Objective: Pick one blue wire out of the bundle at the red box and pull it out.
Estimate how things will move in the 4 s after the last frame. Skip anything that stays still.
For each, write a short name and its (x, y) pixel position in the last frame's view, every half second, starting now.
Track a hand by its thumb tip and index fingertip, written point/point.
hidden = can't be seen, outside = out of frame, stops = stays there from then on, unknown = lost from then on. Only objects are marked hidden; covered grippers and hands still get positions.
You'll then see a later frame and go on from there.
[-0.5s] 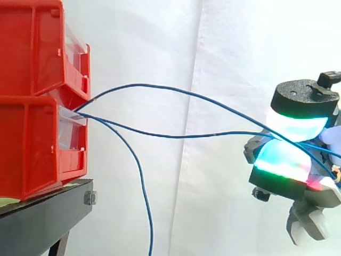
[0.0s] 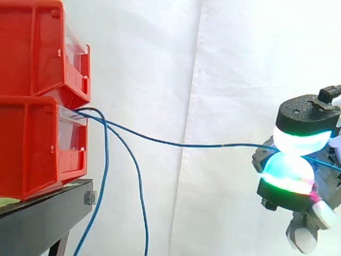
blue wire: (207, 146) (207, 134) (207, 123) (207, 111) (207, 105) (207, 99) stops
blue wire: (106, 171) (115, 169) (123, 166) (132, 164) stops
robot hand with glowing fingertips: (298, 150)/(290, 157) (286, 136)/(278, 143) (275, 122)/(266, 128) (263, 108)/(254, 114) (261, 102)/(251, 109) (259, 97)/(249, 103) stops

